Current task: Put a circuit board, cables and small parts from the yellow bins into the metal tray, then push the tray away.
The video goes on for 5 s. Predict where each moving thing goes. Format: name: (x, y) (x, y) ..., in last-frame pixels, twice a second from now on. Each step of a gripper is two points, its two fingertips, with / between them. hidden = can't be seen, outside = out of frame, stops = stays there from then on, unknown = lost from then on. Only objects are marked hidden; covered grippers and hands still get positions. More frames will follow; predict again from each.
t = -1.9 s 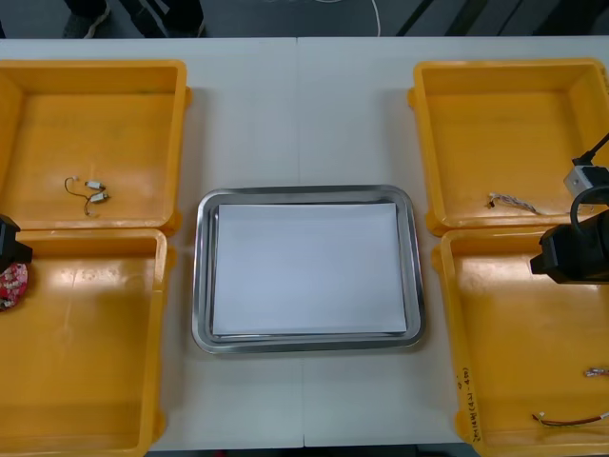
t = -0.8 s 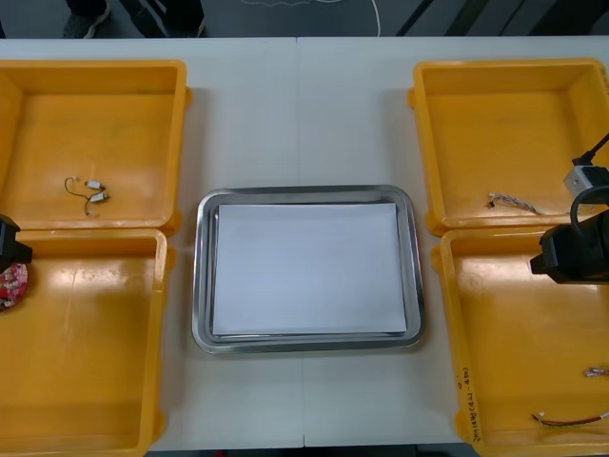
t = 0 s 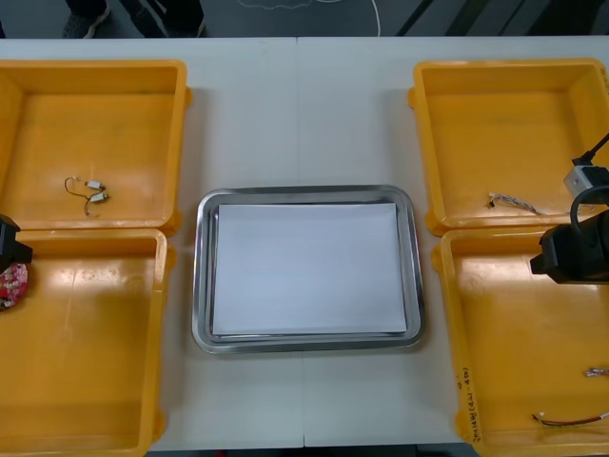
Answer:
robot's left gripper: (33, 256)/outside (33, 256)/outside (33, 256)/outside (33, 256)/outside (33, 256)/outside (33, 256)/outside (33, 274)/outside (14, 290)/outside (9, 287)/outside (3, 283)/outside (5, 290)/outside
robot's right gripper: (528, 270)/(562, 270) (528, 270)/(562, 270) (528, 270)/(562, 270) (528, 270)/(562, 270) (528, 270)/(562, 270) (528, 270)/(562, 270) (529, 278)/(563, 279) (552, 293)/(582, 280) (580, 295)/(600, 269) (579, 309)/(587, 277) (597, 327)/(598, 295)

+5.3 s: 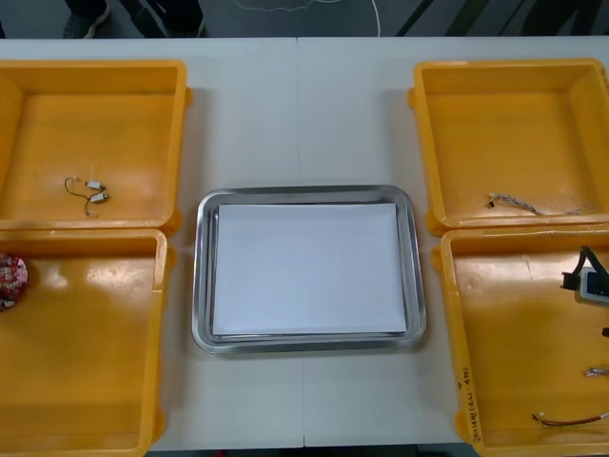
round red circuit board: (6, 283) (6, 283) (6, 283) (7, 283) (8, 282) (10, 281) (17, 285) (33, 308) (53, 322) (57, 333) (58, 335)
red, black and yellow cable bundle: (592, 405) (592, 405) (592, 405) (592, 405) (592, 405) (592, 405) (592, 404) (590, 403) (577, 394) (552, 376) (540, 348)
robot's left gripper: (4, 294)/outside (21, 303)/outside (19, 307)/outside (19, 308)/outside (14, 305)/(6, 302) (16, 306)/(8, 303) (19, 306)/(12, 302) (36, 333)/(27, 331) (63, 347)/(54, 344) (68, 358)/(54, 355) (71, 361)/(41, 354)
robot's right gripper: (597, 332)/(597, 300) (600, 360)/(600, 327) (603, 371)/(603, 338) (604, 387)/(606, 354) (593, 383)/(596, 350) (583, 384)/(588, 353) (578, 380)/(583, 349) (580, 365)/(581, 361) (566, 361)/(567, 356) (548, 343)/(548, 338) (534, 308)/(534, 303)

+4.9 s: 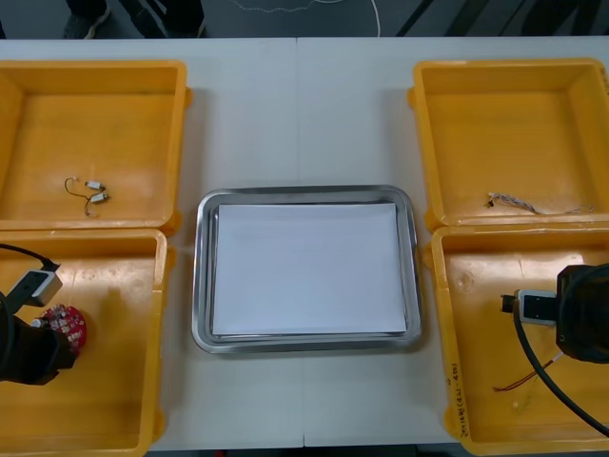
round red circuit board: (58, 335) (58, 336) (58, 336) (58, 336) (58, 336) (58, 336) (58, 336) (58, 336) (58, 336) (48, 334) (31, 329)
red, black and yellow cable bundle: (542, 348) (531, 344) (521, 342) (520, 348) stops
robot's left gripper: (74, 360)/(45, 353) (53, 356)/(22, 351) (27, 360)/(6, 340) (24, 367)/(14, 339) (40, 362)/(29, 335) (45, 359)/(34, 333) (41, 370)/(30, 343) (44, 374)/(32, 348) (51, 373)/(38, 347) (46, 360)/(44, 356) (28, 363)/(27, 359)
robot's right gripper: (538, 312)/(538, 308) (514, 299)/(514, 294) (504, 308)/(504, 281) (504, 323)/(503, 292) (532, 310)/(530, 276) (535, 323)/(536, 289) (528, 335)/(526, 301) (547, 348)/(545, 314) (568, 352)/(580, 321) (547, 351)/(573, 334) (540, 346)/(573, 349)

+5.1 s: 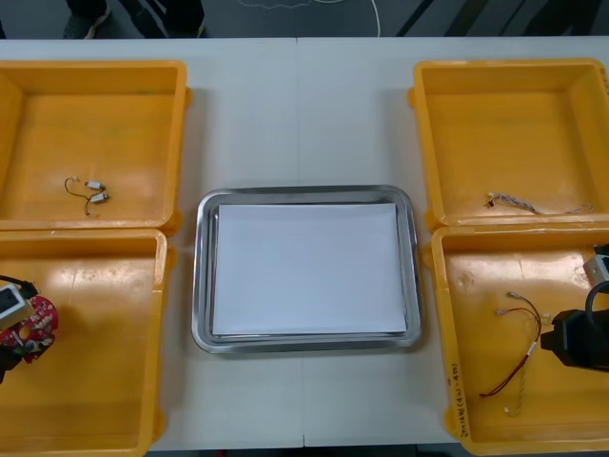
round red circuit board: (28, 328) (33, 292) (39, 256) (69, 235) (135, 236) (202, 238) (231, 250) hidden hidden hidden hidden
red, black and yellow cable bundle: (520, 348) (520, 348) (520, 348) (519, 349) (519, 349) (519, 349) (517, 350) (520, 348) (508, 330) (492, 309) (476, 291)
robot's left gripper: (22, 358)/(20, 354) (14, 333)/(12, 330) (25, 289)/(21, 286) (80, 267)/(75, 267) (151, 265)/(146, 264) (217, 282)/(212, 281) (243, 291)/(239, 290) (257, 313)/(252, 313) (270, 315)/(266, 314) (270, 316)/(266, 315) (283, 318)/(252, 312)
robot's right gripper: (537, 345)/(570, 350) (531, 336)/(563, 348) (518, 343)/(548, 358) (502, 348)/(530, 365) (504, 347)/(527, 361) (516, 352)/(516, 353) (516, 355)/(517, 356) (523, 348)/(524, 349) (510, 325)/(511, 326) (504, 301)/(505, 301) (478, 277)/(479, 277)

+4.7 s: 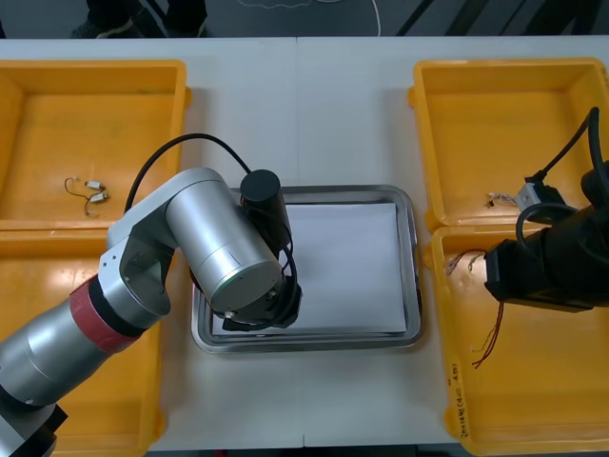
red, black and yellow cable bundle: (486, 300) (468, 285) (449, 276) (431, 272) (397, 268) (363, 273) (354, 283) (344, 284) (339, 288) (340, 287) (341, 284)
robot's left gripper: (271, 316)/(265, 315) (287, 316)/(256, 310) (262, 287)/(229, 281) (206, 222)/(171, 223) (149, 181)/(114, 189) (100, 174)/(66, 182) (87, 160)/(53, 169) (99, 151)/(67, 157) (98, 158)/(68, 161) (97, 169)/(68, 172) (101, 169)/(73, 173)
robot's right gripper: (491, 293)/(492, 293) (467, 269)/(468, 269) (460, 269)/(462, 269) (435, 268)/(436, 268) (396, 264)/(397, 263) (360, 262)/(360, 261) (350, 271)/(350, 270) (339, 276)/(339, 275) (333, 283)/(333, 282) (333, 293)/(334, 280) (338, 298)/(339, 268)

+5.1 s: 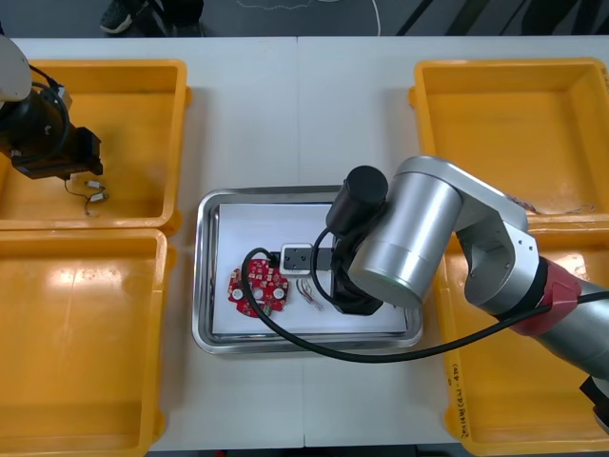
small silver motors with wires: (90, 193) (90, 193) (89, 194) (87, 195) (86, 195) (85, 194) (78, 182) (69, 169) (60, 157) (55, 147) (54, 142)
robot's left gripper: (104, 171)/(76, 175) (117, 174)/(89, 178) (122, 179)/(95, 182) (121, 179)/(96, 182) (110, 180)/(106, 181) (108, 178)/(103, 178) (85, 156)/(80, 157) (63, 136)/(57, 137) (48, 125)/(42, 125) (45, 102)/(39, 104) (45, 100)/(39, 101)
robot's right gripper: (339, 296)/(340, 265) (376, 246)/(383, 215) (438, 189)/(453, 160) (502, 159)/(526, 136) (511, 157)/(531, 134) (523, 162)/(532, 132) (531, 163)/(540, 133) (515, 179)/(524, 151) (502, 193)/(509, 167) (497, 196)/(503, 170) (494, 202)/(500, 176)

